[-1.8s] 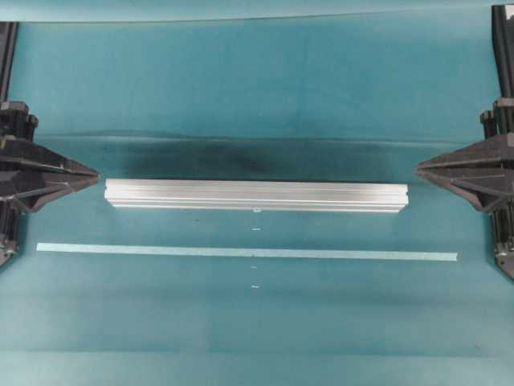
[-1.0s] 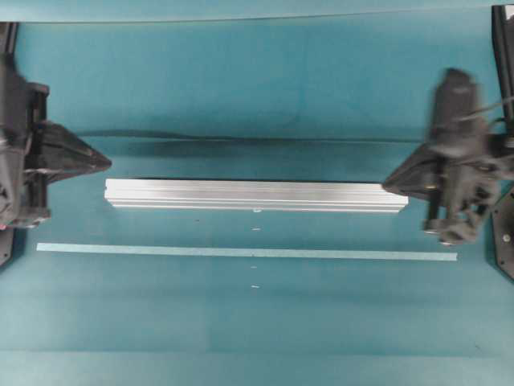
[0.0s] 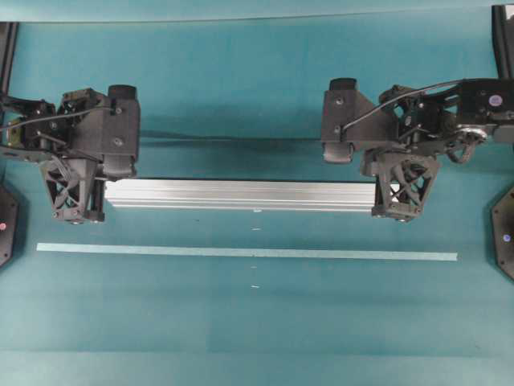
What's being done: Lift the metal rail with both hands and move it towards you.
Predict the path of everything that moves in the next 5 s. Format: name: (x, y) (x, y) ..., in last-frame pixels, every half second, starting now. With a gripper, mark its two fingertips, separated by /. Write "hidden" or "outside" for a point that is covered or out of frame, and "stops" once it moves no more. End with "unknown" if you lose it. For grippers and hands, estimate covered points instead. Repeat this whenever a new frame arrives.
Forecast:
silver metal rail: (256, 195) (256, 195) (256, 195) (256, 195) (256, 195) (256, 195) (256, 196) (256, 193) (256, 182) (257, 158) (258, 145)
robot's left gripper: (150, 175)/(150, 178) (155, 151)/(151, 206) (169, 158)/(166, 211) (177, 164)/(174, 214) (188, 171)/(186, 218) (192, 172)/(190, 218) (187, 190)/(186, 206) (187, 190)/(186, 206) (181, 174)/(180, 191) (165, 145)/(164, 165) (153, 131)/(153, 153)
robot's right gripper: (357, 180)/(357, 177) (348, 200)/(353, 148) (351, 209)/(355, 159) (344, 216)/(347, 168) (346, 226)/(349, 180) (343, 228)/(346, 183) (345, 219)/(346, 201) (344, 217)/(345, 199) (349, 202)/(350, 183) (365, 183)/(367, 161) (386, 172)/(390, 148)

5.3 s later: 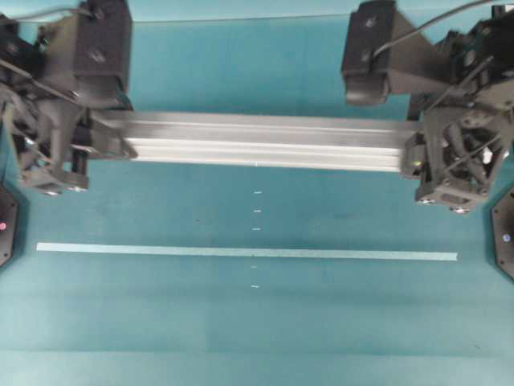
silver metal rail: (259, 142) (259, 150) (259, 158) (257, 171) (255, 193) (252, 215) (253, 225) (254, 232) stops
robot's left gripper: (148, 128)/(147, 152) (143, 123)/(143, 147) (148, 129)/(148, 153) (158, 169)/(158, 189) (164, 191)/(164, 210) (167, 204)/(167, 221) (174, 214)/(174, 231) (177, 219)/(177, 235) (180, 222)/(181, 239) (181, 223)/(182, 239) (186, 223)/(186, 240)
robot's right gripper: (395, 175)/(398, 149) (396, 172)/(399, 146) (394, 179)/(397, 153) (369, 206)/(373, 183) (360, 223)/(363, 203) (346, 239)/(348, 220) (351, 247)/(352, 228) (347, 254)/(349, 236) stops

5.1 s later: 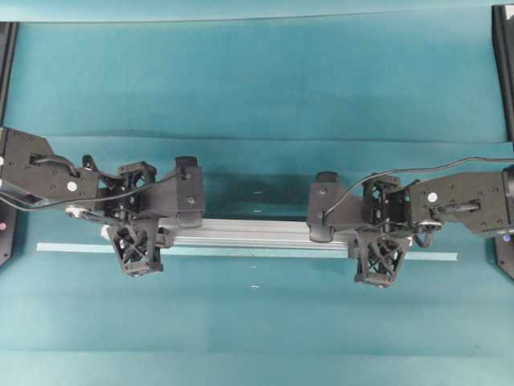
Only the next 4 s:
robot's left gripper: (186, 223)/(187, 240) (186, 221)/(188, 243) (185, 208)/(190, 252) (183, 195)/(183, 244) (172, 173)/(171, 227) (152, 159)/(150, 217) (103, 136)/(98, 201) (90, 131)/(85, 197) (90, 131)/(84, 197)
robot's right gripper: (347, 253)/(348, 235) (345, 258)/(347, 230) (338, 269)/(343, 222) (326, 250)/(333, 201) (336, 222)/(343, 168) (355, 209)/(360, 150) (403, 194)/(404, 129) (416, 195)/(416, 130) (417, 194)/(417, 130)

